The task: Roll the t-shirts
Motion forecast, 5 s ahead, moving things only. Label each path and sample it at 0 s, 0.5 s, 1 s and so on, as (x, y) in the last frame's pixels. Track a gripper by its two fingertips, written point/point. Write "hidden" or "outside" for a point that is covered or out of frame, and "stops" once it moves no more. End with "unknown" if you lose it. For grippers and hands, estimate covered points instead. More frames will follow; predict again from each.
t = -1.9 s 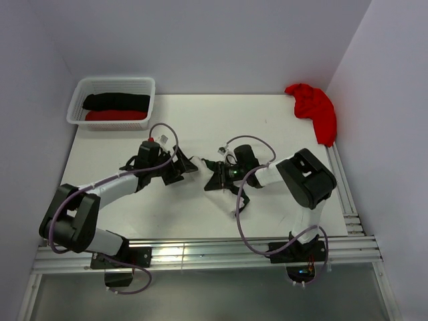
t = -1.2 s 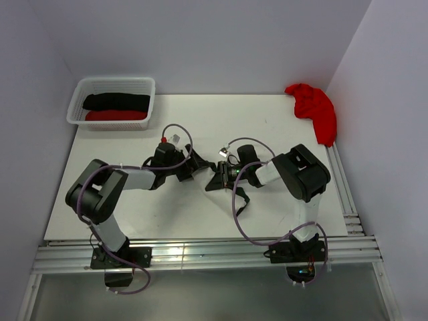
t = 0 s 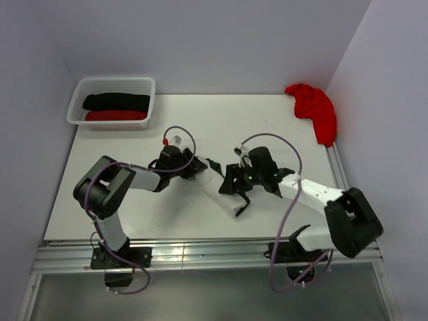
white rolled t-shirt: (219, 187) (217, 189) (216, 190) (216, 191) (215, 191) (215, 191) (214, 193) (214, 197) (214, 200) stops
robot's left gripper: (200, 170)/(206, 166) (199, 171)/(206, 168) (198, 171)/(205, 168) (198, 171)/(205, 169) (198, 172)/(205, 169) (198, 174)/(206, 170) (198, 175)/(207, 171) (195, 179)/(207, 173) (190, 180)/(203, 174) (183, 182)/(198, 176) (181, 181)/(194, 175)
robot's right gripper: (219, 191)/(230, 189) (224, 205)/(226, 205) (218, 210)/(220, 210) (219, 208)/(235, 206) (199, 202)/(219, 190) (201, 202)/(216, 189) (212, 196)/(213, 195) (212, 203)/(216, 200) (206, 206)/(210, 203) stops

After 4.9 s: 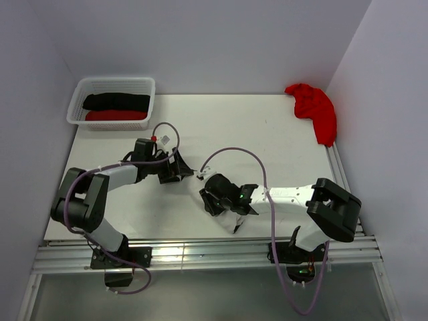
white rolled t-shirt: (214, 202) (214, 202) (214, 202) (213, 202) (212, 203) (210, 203) (209, 203) (207, 202) (206, 201) (202, 188) (183, 139)
robot's left gripper: (180, 179)/(193, 173) (186, 181)/(197, 175) (193, 182)/(194, 182) (190, 183)/(192, 183) (188, 182)/(189, 182) (186, 182)/(187, 182) (184, 183)/(185, 182) (182, 183)/(183, 183) (178, 185)/(179, 185) (173, 176)/(175, 176) (150, 124)/(152, 123)
robot's right gripper: (207, 209)/(210, 206) (207, 209)/(210, 206) (207, 209)/(210, 206) (205, 206)/(224, 198) (231, 210)/(248, 216) (233, 210)/(248, 223) (231, 212)/(242, 226) (231, 217)/(231, 217) (231, 210)/(233, 212) (230, 195)/(232, 196) (207, 140)/(210, 141)

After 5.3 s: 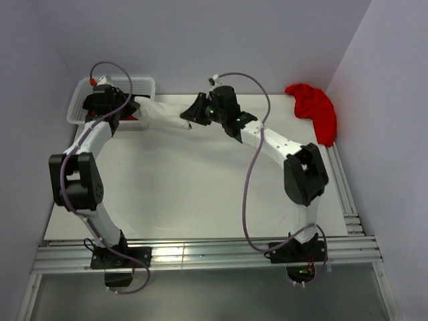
white rolled t-shirt: (163, 114) (180, 119) (197, 124) (211, 129) (211, 131) (205, 131) (199, 131) stops
white plastic basket: (112, 102) (137, 110) (162, 117) (188, 127) (201, 133) stops
robot's left gripper: (136, 106)/(137, 105) (137, 99)/(138, 98) (167, 118)/(168, 117) (210, 138)/(212, 138) (180, 114)/(181, 114) (174, 119)/(175, 119) (175, 117)/(176, 117) (168, 114)/(175, 112) (162, 103)/(171, 100) (181, 108)/(184, 107) (176, 120)/(178, 119)
robot's right gripper: (181, 116)/(183, 117) (165, 111)/(168, 111) (179, 113)/(181, 114) (233, 115)/(236, 116) (231, 135)/(233, 136) (224, 141)/(225, 142) (225, 140)/(226, 140) (226, 140)/(227, 140) (226, 136)/(236, 137) (221, 126)/(221, 126) (222, 136)/(222, 136)

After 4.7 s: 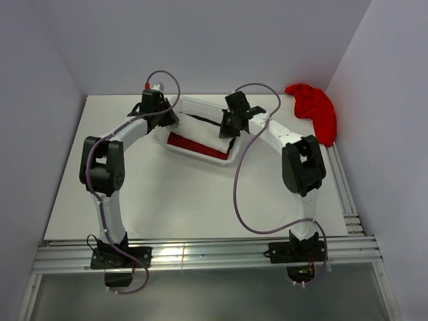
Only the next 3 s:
white rolled t-shirt: (201, 132) (201, 132) (200, 131) (199, 130) (195, 125) (191, 116) (188, 108)
white plastic basket: (200, 130) (200, 130) (200, 130) (200, 130) (197, 123) (193, 114) (189, 107)
robot's left gripper: (176, 120)/(178, 119) (175, 120)/(178, 119) (159, 102)/(173, 98) (151, 142)/(170, 137) (144, 158)/(163, 152) (141, 159)/(160, 152) (138, 165)/(158, 161)
robot's right gripper: (221, 136)/(221, 136) (223, 135)/(223, 135) (228, 123)/(244, 127) (236, 158)/(256, 160) (209, 162)/(229, 162) (214, 141)/(234, 142) (242, 164)/(263, 163)

